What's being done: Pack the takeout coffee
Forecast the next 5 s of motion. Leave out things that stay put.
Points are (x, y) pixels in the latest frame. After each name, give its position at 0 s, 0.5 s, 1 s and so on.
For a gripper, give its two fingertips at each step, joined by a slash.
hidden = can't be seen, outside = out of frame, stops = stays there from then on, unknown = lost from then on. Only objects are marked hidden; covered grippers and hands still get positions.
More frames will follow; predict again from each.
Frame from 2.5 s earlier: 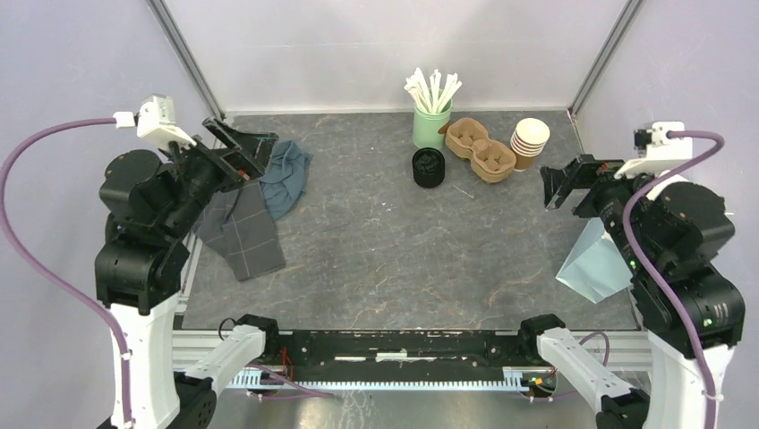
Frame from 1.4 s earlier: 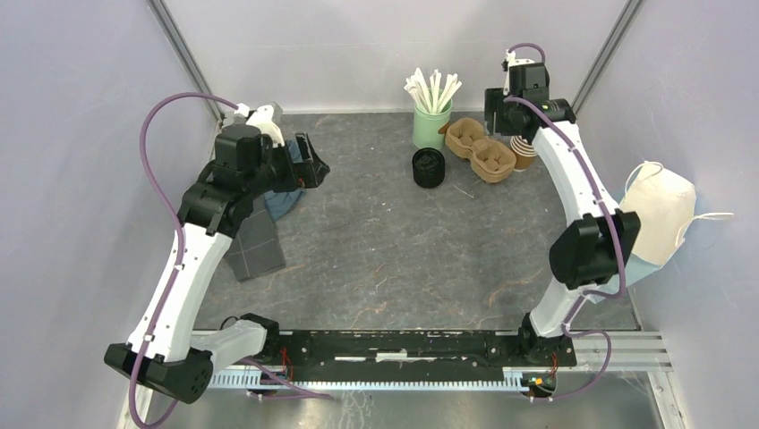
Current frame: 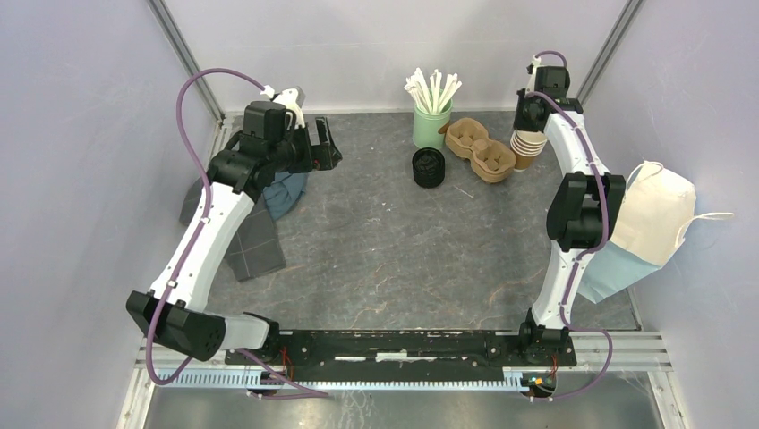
brown paper cup: (530, 140) (530, 137) (530, 134) (511, 142) (435, 192) (408, 235) (409, 252) (410, 257) hidden hidden (451, 257)
robot's left gripper: (307, 158)/(340, 156) (307, 158)/(340, 156) (307, 158)/(340, 156) (307, 158)/(340, 155) (288, 155)/(324, 150) (277, 153)/(314, 147) (278, 154)/(314, 148) (280, 154)/(316, 148) stops
robot's right gripper: (516, 126)/(519, 126) (519, 125)/(519, 125) (523, 125)/(523, 125) (525, 118)/(525, 118) (431, 143)/(431, 143) (400, 245)/(400, 245) (398, 256)/(398, 256) (404, 262)/(404, 262) (432, 260)/(432, 260) (432, 270)/(440, 258) (413, 162)/(432, 156)

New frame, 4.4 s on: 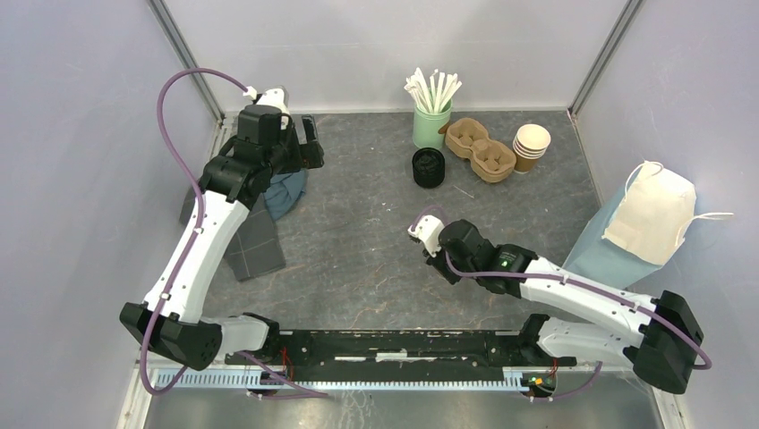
robot's right gripper: (435, 266)/(436, 264) (419, 187)/(438, 178) (407, 155)/(423, 153) (409, 161)/(423, 158) (437, 148)/(451, 145) (438, 153)/(446, 150) stops

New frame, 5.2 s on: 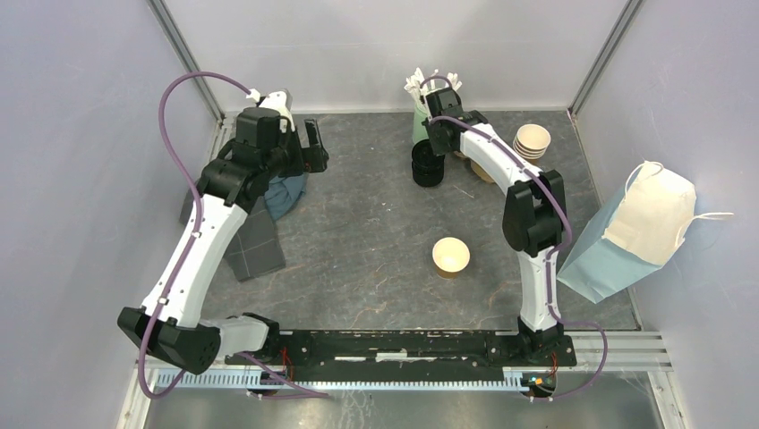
black cup lid: (428, 155) (425, 181) (423, 208) (422, 214) (421, 214) (420, 177) (420, 138) (419, 132) (420, 133) stops
robot's left gripper: (291, 159)/(326, 155) (314, 169)/(346, 162) (381, 207)/(402, 197) (403, 212)/(414, 207) (403, 213)/(409, 211) (405, 209)/(407, 208) (414, 150)/(414, 148) (415, 138)/(415, 136) (422, 143)/(421, 142) stops
robot's right gripper: (442, 149)/(443, 149) (449, 165)/(450, 165) (436, 207)/(437, 206) (433, 206)/(434, 206) (433, 206)/(434, 206) (427, 186)/(448, 175) (446, 158)/(461, 148) (439, 138)/(436, 132) (427, 136)/(422, 131) stops

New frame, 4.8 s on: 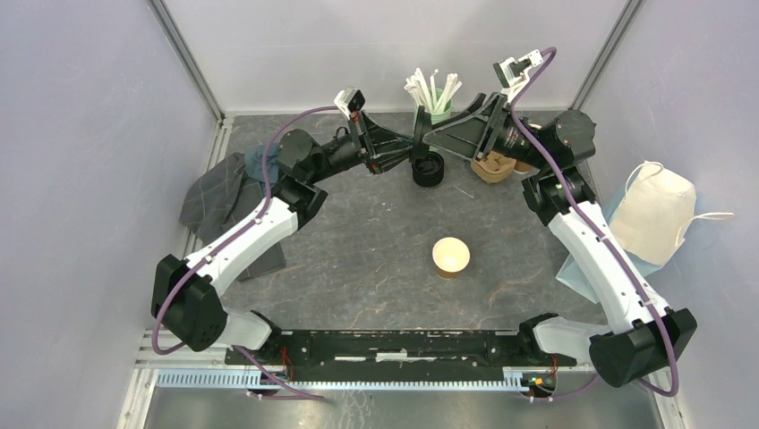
black cup lid: (420, 134) (422, 143) (479, 219) (462, 249) (453, 251) (453, 251) (452, 251) (452, 252) (454, 252) stops
robot's left gripper: (423, 144)/(422, 142) (411, 167)/(406, 147) (358, 223)/(372, 197) (358, 248)/(374, 225) (358, 247)/(375, 224) (358, 244)/(376, 222) stops
robot's right gripper: (424, 136)/(422, 131) (426, 143)/(428, 139) (468, 221)/(493, 213) (448, 252)/(470, 236) (440, 256)/(461, 240) (442, 259)/(462, 243) (440, 259)/(461, 243) (438, 255)/(459, 239) (439, 257)/(460, 242) (441, 252)/(462, 236) (448, 252)/(469, 238)

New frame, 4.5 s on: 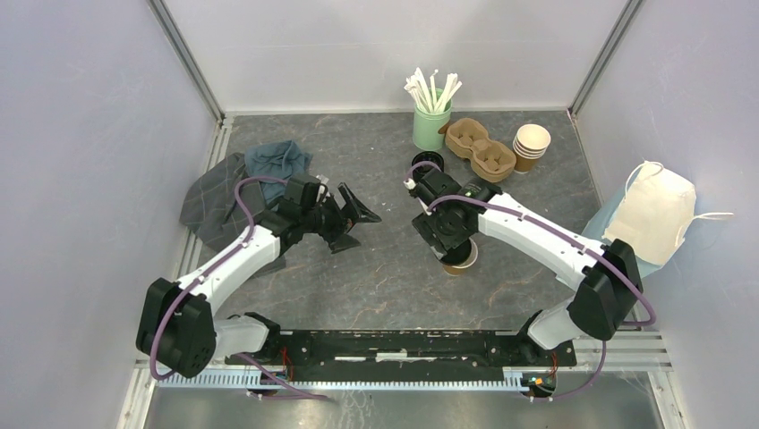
brown paper cup: (458, 256) (458, 255) (459, 254) (459, 253) (458, 253) (454, 254) (450, 255) (445, 256) stops
black cup lid: (454, 248) (457, 248) (460, 248) (461, 248) (459, 248) (455, 249) (451, 250) (445, 252) stops
robot's left gripper: (360, 241)/(379, 220) (361, 240)/(379, 219) (361, 240)/(380, 219) (362, 238)/(381, 216) (387, 237)/(408, 218) (432, 247)/(454, 235) (438, 249)/(452, 241) (414, 253)/(434, 241) (419, 250)/(425, 247) (419, 255)/(423, 253) (414, 257)/(425, 252)
robot's right gripper: (441, 252)/(462, 237) (448, 252)/(469, 238) (448, 253)/(470, 239) (447, 253)/(473, 237) (466, 227)/(494, 219) (463, 242)/(480, 244) (460, 245)/(467, 247) (450, 249)/(456, 250) stops

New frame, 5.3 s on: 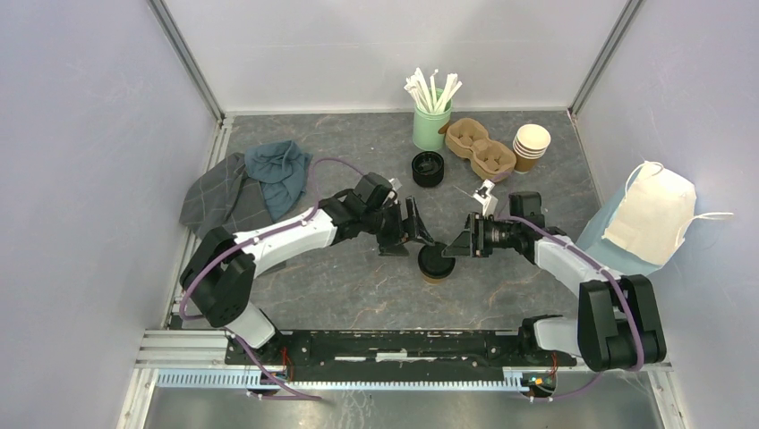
robot's left gripper: (410, 253)/(433, 244) (417, 262)/(431, 257) (418, 262)/(430, 257) (418, 263)/(428, 259) (412, 268)/(426, 260) (402, 269)/(426, 258) (395, 258)/(410, 251) (398, 255)/(413, 247) (401, 253)/(415, 246) stops
robot's right gripper: (442, 253)/(449, 253) (448, 249)/(459, 250) (452, 259)/(457, 260) (451, 262)/(455, 263) (445, 253)/(451, 254) (449, 236)/(459, 236) (447, 265)/(453, 267) stops

